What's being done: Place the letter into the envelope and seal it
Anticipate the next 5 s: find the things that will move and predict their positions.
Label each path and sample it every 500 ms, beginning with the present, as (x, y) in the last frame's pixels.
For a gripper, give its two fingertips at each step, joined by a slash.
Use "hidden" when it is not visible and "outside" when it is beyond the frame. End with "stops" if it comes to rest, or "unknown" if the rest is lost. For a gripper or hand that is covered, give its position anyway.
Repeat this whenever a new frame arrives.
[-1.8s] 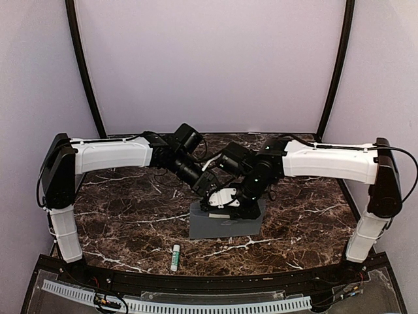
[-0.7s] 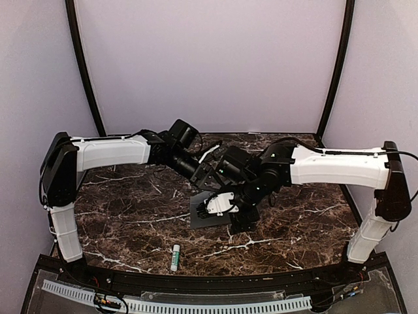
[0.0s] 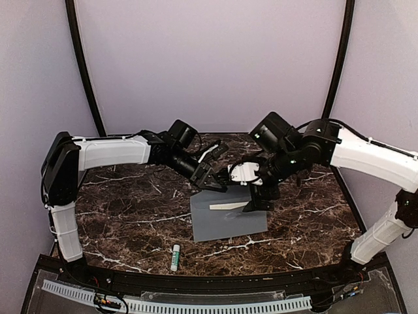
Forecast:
gray envelope: (228, 214) (225, 205) (221, 203) (212, 202) (209, 207) (209, 207) (209, 207) (209, 207) (210, 205) (213, 200) (214, 201)
cream folded letter: (229, 215) (229, 208) (225, 202) (214, 200) (210, 205) (210, 205) (210, 205) (210, 205) (211, 203) (214, 198) (215, 199)
robot's left gripper: (225, 190)/(225, 190) (223, 187)/(223, 187) (214, 184)/(214, 184) (196, 186)/(196, 186) (183, 194)/(200, 186) (158, 140)/(178, 138) (190, 183)/(196, 183) (197, 191)/(200, 191) (198, 192)/(198, 192) (197, 186)/(197, 186) (193, 188)/(198, 185)
robot's right gripper: (244, 210)/(240, 177) (277, 165)/(288, 143) (288, 162)/(299, 153) (289, 164)/(297, 155) (288, 165)/(296, 155) (288, 166)/(295, 155) (289, 168)/(295, 157) (289, 171)/(295, 160) stops

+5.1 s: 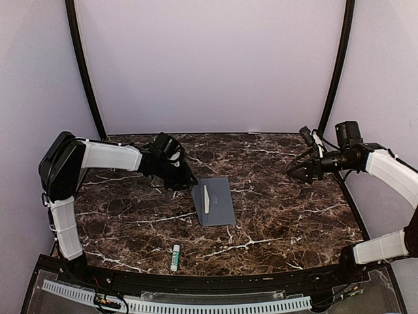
green and white glue stick: (175, 258) (175, 258) (175, 258) (175, 258) (182, 250) (202, 227) (230, 192) (234, 188) stops
small white glue cap: (176, 248) (176, 248) (176, 248) hidden hidden hidden (237, 183) (239, 178) (239, 175) stops
robot's left gripper: (191, 187)/(197, 183) (179, 199)/(188, 198) (171, 246)/(183, 247) (171, 259)/(180, 260) (177, 260)/(182, 260) (202, 217)/(207, 218) (231, 197)/(234, 200) (235, 186)/(236, 190) stops
robot's right gripper: (288, 173)/(294, 162) (285, 177)/(290, 167) (282, 181)/(286, 171) (281, 182)/(286, 171) (281, 182)/(286, 171) (284, 174)/(288, 162) (271, 161)/(269, 152) (245, 178)/(241, 170) (241, 181)/(239, 176) stops

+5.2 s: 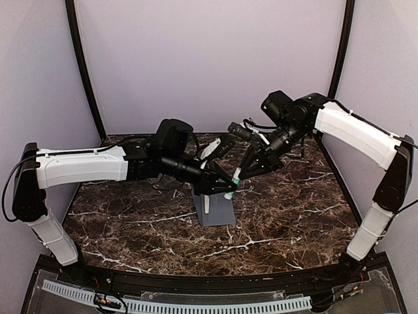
green and white glue stick: (233, 184) (231, 187) (229, 189) (226, 184) (225, 180) (225, 178) (224, 176) (221, 164) (223, 127) (231, 124) (229, 122)
small white glue cap: (238, 172) (246, 160) (255, 148) (269, 177) (269, 191) (268, 200) stops
robot's left gripper: (234, 186)/(236, 189) (233, 180)/(234, 183) (229, 189)/(231, 192) (227, 183)/(229, 186) (225, 177)/(227, 179) (225, 177)/(227, 179) (224, 176)/(227, 178) (222, 165)/(224, 166) (224, 126)/(226, 126) (232, 124)/(234, 124) (231, 123)/(234, 123)
robot's right gripper: (240, 177)/(239, 175) (238, 170)/(238, 168) (254, 150)/(254, 147) (270, 181)/(271, 178) (270, 195)/(272, 192) (270, 202)/(272, 198) (270, 202)/(274, 195) (270, 174)/(274, 165) (247, 153)/(249, 141) (231, 143)/(235, 134) (231, 139)/(232, 136)

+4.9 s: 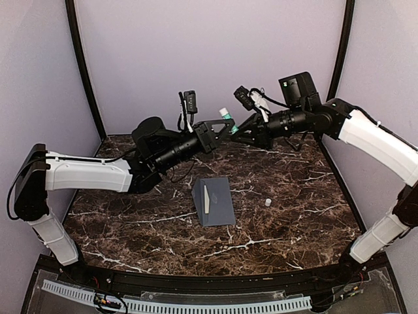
green and white glue stick: (229, 122) (227, 122) (225, 122) (234, 133) (226, 128) (220, 122) (219, 122) (221, 124) (228, 128) (225, 128) (219, 127)
robot's left gripper: (231, 123)/(233, 123) (233, 123)/(236, 123) (232, 122)/(234, 122) (240, 132)/(242, 133) (231, 127)/(233, 127) (225, 119)/(227, 118) (225, 123)/(228, 122) (225, 124)/(228, 123) (235, 126)/(237, 126) (229, 128)/(231, 128) (225, 126)/(228, 125)
robot's right gripper: (231, 138)/(233, 135) (230, 139)/(231, 136) (229, 138)/(231, 136) (238, 151)/(237, 149) (253, 142)/(257, 132) (229, 147)/(235, 133) (225, 142)/(231, 130) (226, 139)/(228, 135) (237, 146)/(235, 145) (250, 141)/(254, 130) (228, 154)/(233, 139)

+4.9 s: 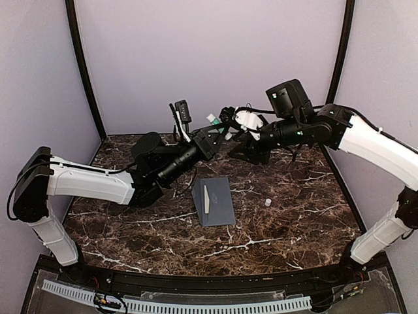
robot's right gripper: (229, 154)/(234, 140) (225, 142)/(228, 135) (226, 140)/(226, 138) (234, 148)/(237, 140) (224, 151)/(230, 137) (220, 143)/(225, 133) (220, 140)/(223, 136) (225, 143)/(224, 142) (231, 142)/(231, 139) (224, 151)/(228, 141) (222, 145)/(225, 138)

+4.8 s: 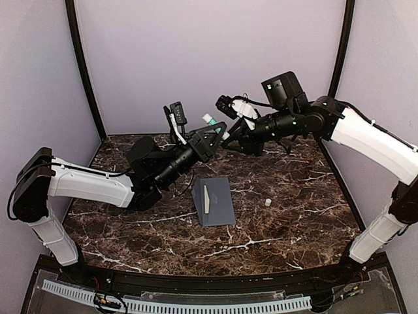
green and white glue stick: (216, 127) (216, 127) (215, 126) (215, 124) (216, 127) (215, 126) (214, 126) (215, 128) (218, 129) (224, 140) (231, 155)
robot's left gripper: (222, 126)/(225, 125) (222, 125)/(224, 125) (221, 125)/(223, 125) (224, 124)/(226, 125) (222, 125)/(225, 125) (221, 125)/(223, 125) (221, 125)/(223, 125) (222, 127)/(224, 126) (223, 128)/(225, 128) (202, 147)/(213, 151) (193, 160)/(198, 177)
robot's right gripper: (222, 146)/(226, 138) (221, 144)/(224, 137) (220, 144)/(222, 141) (226, 143)/(223, 145) (234, 143)/(235, 138) (223, 152)/(228, 141) (222, 144)/(226, 135) (220, 144)/(223, 137) (219, 144)/(221, 140) (234, 153)/(235, 150) (234, 176)/(234, 173)

